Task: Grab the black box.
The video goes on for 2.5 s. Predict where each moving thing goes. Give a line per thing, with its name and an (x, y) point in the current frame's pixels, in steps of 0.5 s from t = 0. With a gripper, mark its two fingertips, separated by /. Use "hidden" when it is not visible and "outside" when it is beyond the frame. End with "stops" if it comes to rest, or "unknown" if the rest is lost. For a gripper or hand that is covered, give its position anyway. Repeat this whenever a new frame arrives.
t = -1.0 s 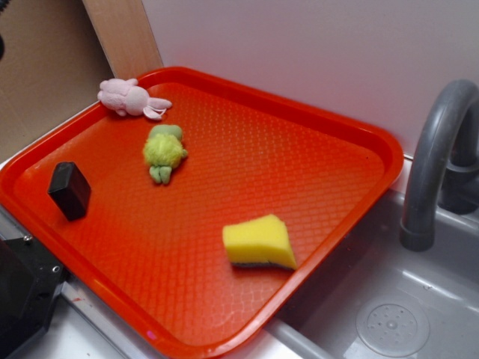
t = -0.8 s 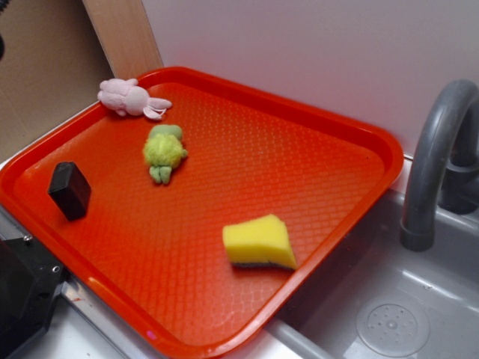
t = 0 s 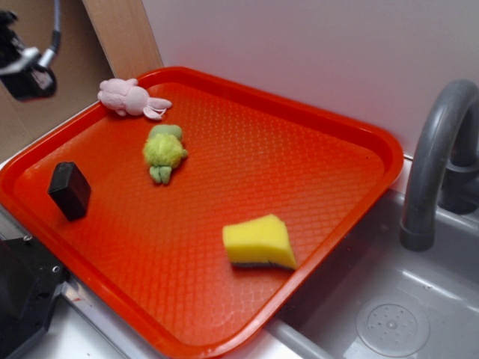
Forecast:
black box: (70, 191) (70, 191) (70, 191) (68, 181) (63, 130) (77, 39)
robot's right gripper: outside/(37, 95) (37, 165)/(87, 156) (41, 179)/(88, 171) (58, 207)/(93, 200) (57, 173)/(84, 169) (88, 47)/(110, 58)

